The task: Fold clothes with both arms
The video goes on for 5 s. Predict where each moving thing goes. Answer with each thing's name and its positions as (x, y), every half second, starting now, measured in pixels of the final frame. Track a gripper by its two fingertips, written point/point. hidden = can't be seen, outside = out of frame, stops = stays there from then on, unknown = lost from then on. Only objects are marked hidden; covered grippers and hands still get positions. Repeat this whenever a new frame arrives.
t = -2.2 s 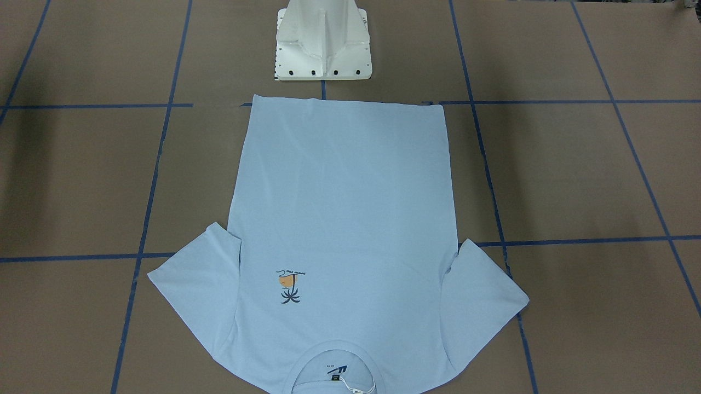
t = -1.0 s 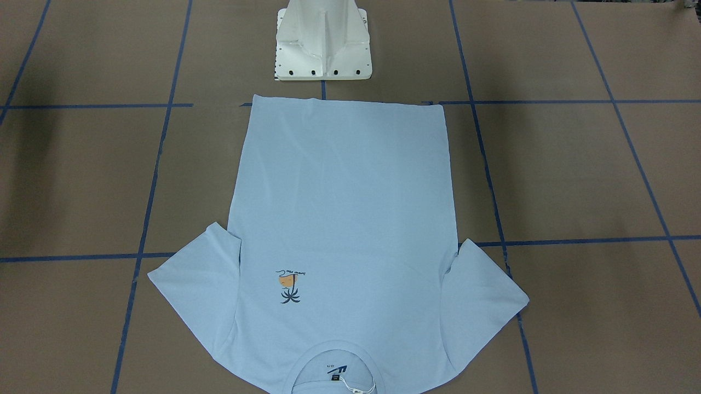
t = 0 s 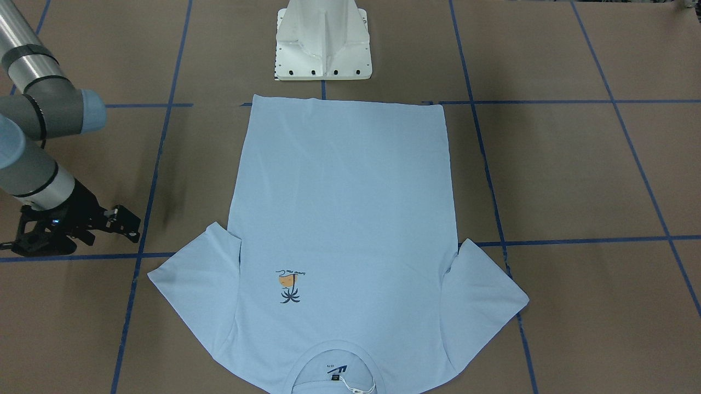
robot's left gripper: outside outside outside outside outside outside (679, 170)/(643, 157) (603, 226)/(570, 217) (568, 270)/(537, 266) (545, 295)/(518, 294) (538, 299)/(516, 299)
robot's right gripper: (135, 237)/(94, 240) (171, 272)/(137, 271) (164, 275)/(151, 275) (186, 275)/(186, 275) (256, 278)/(256, 278) (295, 282)/(294, 282) (334, 251)/(302, 252) (298, 187)/(263, 194) (257, 153)/(224, 161) stops

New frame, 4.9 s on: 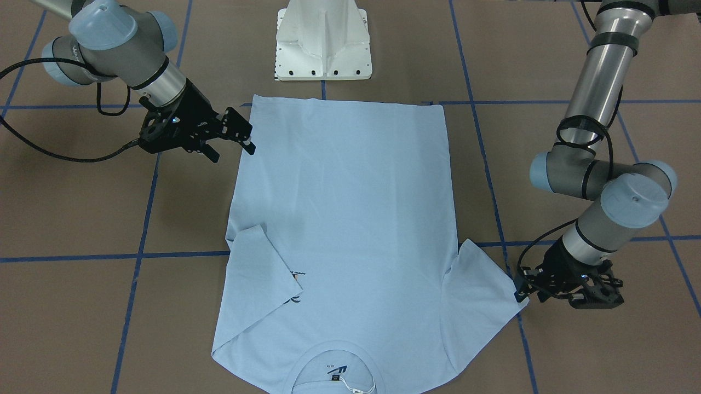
robot's left gripper: (539, 299)/(517, 299) (532, 298)/(514, 297) (525, 297)/(513, 297) (500, 296)/(500, 296) (438, 281)/(438, 281) (414, 290)/(414, 290) (410, 282)/(390, 283) (410, 211)/(388, 207) (418, 171)/(397, 165) stops
robot's right gripper: (253, 153)/(220, 160) (253, 153)/(219, 160) (252, 153)/(219, 161) (252, 154)/(219, 161) (252, 155)/(218, 162) (250, 156)/(217, 163) (251, 156)/(218, 163) (273, 146)/(243, 148) (280, 111)/(252, 106) (273, 97)/(249, 90) (267, 98)/(252, 94)

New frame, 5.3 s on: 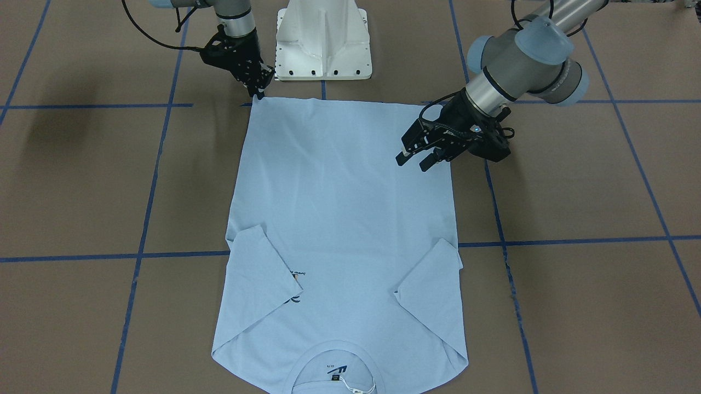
robot's left gripper: (420, 170)/(398, 164) (421, 170)/(399, 164) (421, 165)/(399, 160) (423, 138)/(401, 136) (424, 114)/(402, 115) (421, 103)/(400, 106) (424, 99)/(403, 103) (424, 98)/(407, 101) (425, 99)/(415, 101) (416, 97)/(416, 97) (410, 80)/(410, 80)
robot's right gripper: (262, 100)/(253, 97) (259, 101)/(252, 99) (255, 100)/(255, 100) (252, 94)/(252, 94) (236, 93)/(236, 93) (229, 95)/(228, 95) stops

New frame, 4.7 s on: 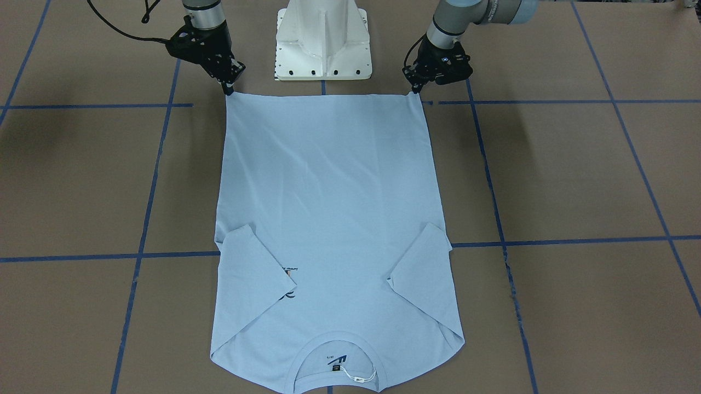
light blue T-shirt: (333, 246) (334, 243) (335, 240) (337, 240) (341, 256) (344, 263) (347, 268) stops
robot's left gripper: (414, 93)/(414, 93) (410, 63)/(410, 63) (404, 58)/(404, 58) (422, 125)/(422, 125) (458, 197)/(457, 197) (468, 248)/(468, 248) (469, 269)/(469, 269) (469, 273)/(469, 273) (471, 275)/(471, 275) (474, 275)/(468, 277) (461, 263)/(454, 265)
robot's right gripper: (230, 95)/(229, 95) (222, 83)/(222, 83) (221, 85)/(221, 85) (219, 147)/(219, 147) (212, 227)/(212, 227) (217, 278)/(217, 278) (224, 305)/(223, 305) (225, 314)/(225, 314) (228, 317)/(227, 316) (235, 321)/(224, 316) (229, 297)/(215, 290)

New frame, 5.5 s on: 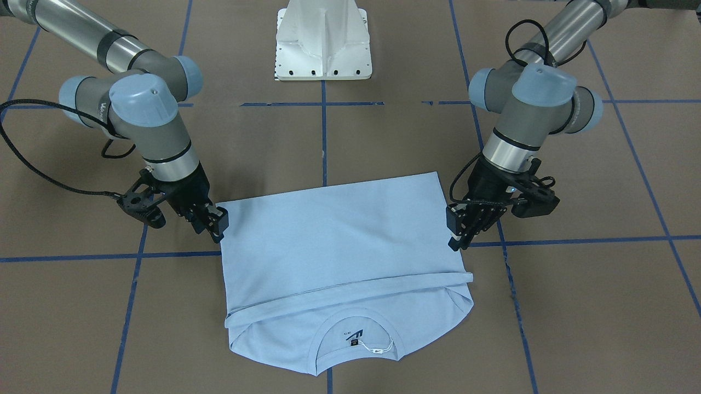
light blue T-shirt: (345, 271) (345, 271) (345, 271) (345, 271) (345, 271) (324, 243) (293, 201) (277, 154) (274, 146) stops
robot's left gripper: (460, 249)/(452, 250) (463, 244)/(455, 245) (462, 244)/(454, 245) (462, 245)/(454, 246) (462, 246)/(454, 247) (459, 247)/(451, 248) (442, 228)/(434, 229) (418, 182)/(411, 183) (406, 155)/(397, 158) (397, 137)/(388, 141) (393, 130)/(383, 135)
robot's right gripper: (220, 241)/(204, 233) (223, 217)/(205, 209) (227, 214)/(209, 205) (232, 211)/(213, 202) (228, 209)/(220, 205) (221, 188)/(221, 188) (228, 93)/(228, 92) (240, 36)/(234, 35) (242, 58)/(219, 52) (236, 99)/(210, 88) (242, 120)/(217, 108)

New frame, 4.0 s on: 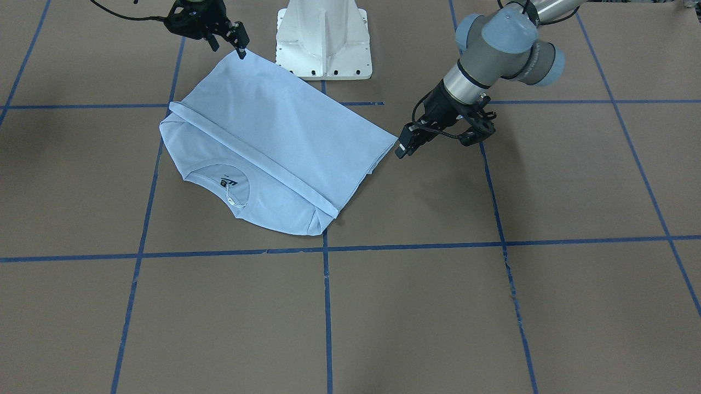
light blue T-shirt: (274, 146) (274, 146) (274, 146) (274, 146) (274, 146) (274, 146) (278, 151) (288, 168) (302, 199) (308, 217) (309, 219)
robot's left gripper: (405, 154)/(397, 157) (396, 136)/(388, 141) (393, 130)/(383, 135) (393, 132)/(383, 137) (394, 135)/(384, 139) (392, 139)/(389, 140) (394, 148)/(394, 148) (398, 186)/(397, 186) (403, 263)/(402, 263) (392, 309)/(391, 309) (402, 291)/(387, 294)
robot's right gripper: (242, 60)/(218, 53) (236, 100)/(210, 89) (242, 120)/(217, 108) (243, 121)/(217, 109) (243, 121)/(217, 109) (243, 121)/(217, 109) (243, 121)/(217, 109) (243, 121)/(217, 109) (242, 121)/(217, 110) (244, 123)/(219, 112) (265, 128)/(239, 118)

